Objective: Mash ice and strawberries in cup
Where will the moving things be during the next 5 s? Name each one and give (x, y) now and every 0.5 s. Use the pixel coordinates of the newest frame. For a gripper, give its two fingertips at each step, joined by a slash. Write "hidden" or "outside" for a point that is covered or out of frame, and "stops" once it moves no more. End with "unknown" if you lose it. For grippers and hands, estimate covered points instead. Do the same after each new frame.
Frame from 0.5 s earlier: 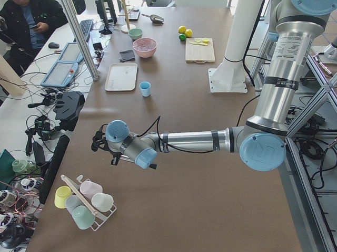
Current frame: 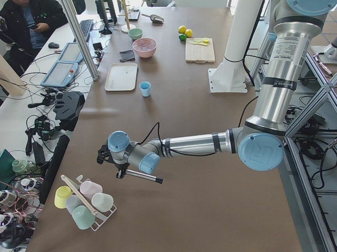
robot's left gripper: (124, 173)/(126, 168) (126, 178)/(127, 173) (126, 179)/(127, 174) (127, 179)/(128, 174) (122, 178)/(125, 165) (108, 168)/(112, 152) (96, 152)/(100, 136) (86, 141)/(90, 125) (82, 135)/(86, 118) (76, 121)/(79, 106) (76, 115)/(82, 100)
robot's right gripper: (149, 4)/outside (148, 5)/outside (145, 6)/(142, 0) (145, 6)/outside (145, 6)/(142, 0) (143, 8)/(140, 1) (140, 6)/outside (139, 2)/outside stops

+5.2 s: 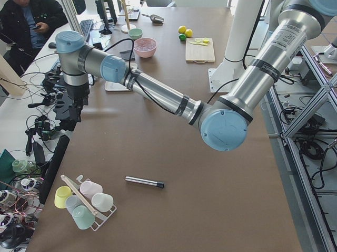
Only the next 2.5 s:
robot's left gripper: (79, 122)/(86, 106) (90, 139)/(96, 122) (93, 141)/(99, 124) (95, 141)/(101, 124) (99, 153)/(104, 136) (99, 157)/(104, 140)

